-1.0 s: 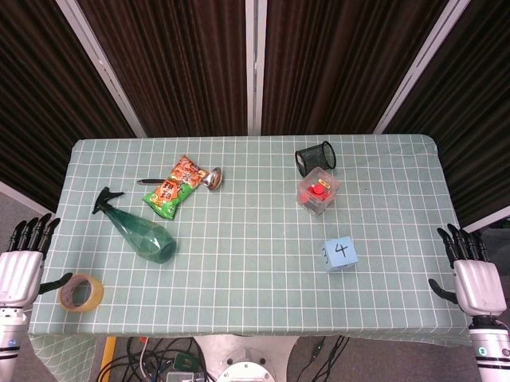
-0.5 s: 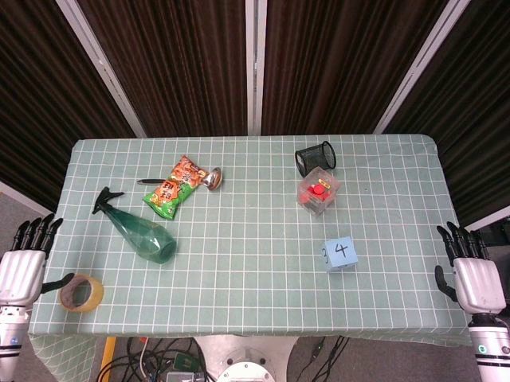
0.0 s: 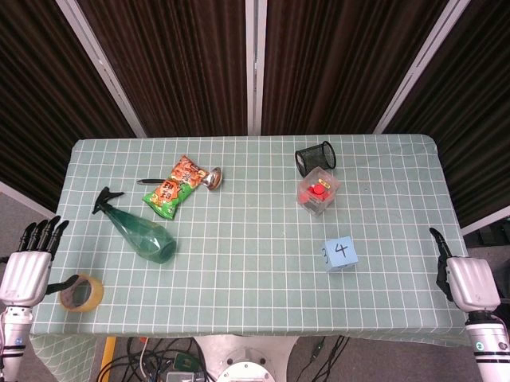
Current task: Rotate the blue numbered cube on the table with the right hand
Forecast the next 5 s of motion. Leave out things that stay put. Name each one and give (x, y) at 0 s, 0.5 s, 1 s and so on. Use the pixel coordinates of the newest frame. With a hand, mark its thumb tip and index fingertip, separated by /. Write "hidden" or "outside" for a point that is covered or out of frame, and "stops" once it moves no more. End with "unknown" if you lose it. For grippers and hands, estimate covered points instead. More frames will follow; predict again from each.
blue numbered cube: (339, 254) (339, 254) (339, 254) (339, 253) (337, 252) (330, 251) (324, 250) (320, 251) (318, 253) (317, 256) (317, 260)
right robot hand: (441, 259)/(431, 228) (419, 266)/(404, 242) (392, 262)/(374, 241) (376, 262)/(358, 243) (363, 256)/(347, 236) (351, 253)/(334, 233) (336, 249)/(318, 231) (328, 252)/(307, 236) (323, 259)/(301, 244) (322, 264)/(299, 252) (323, 270)/(301, 263)

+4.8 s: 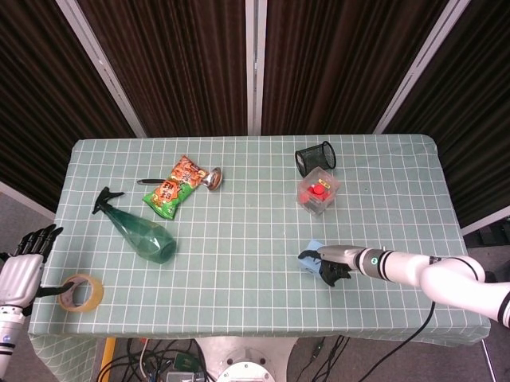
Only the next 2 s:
left robot hand: (73, 283)/(62, 228) (72, 283)/(61, 228) (71, 282)/(59, 227) (70, 280)/(55, 225) (69, 278)/(53, 223)
right robot hand: (322, 267)/(299, 258) (324, 273)/(304, 271) (321, 266)/(300, 257) (393, 281)/(397, 253) (450, 294)/(475, 249)

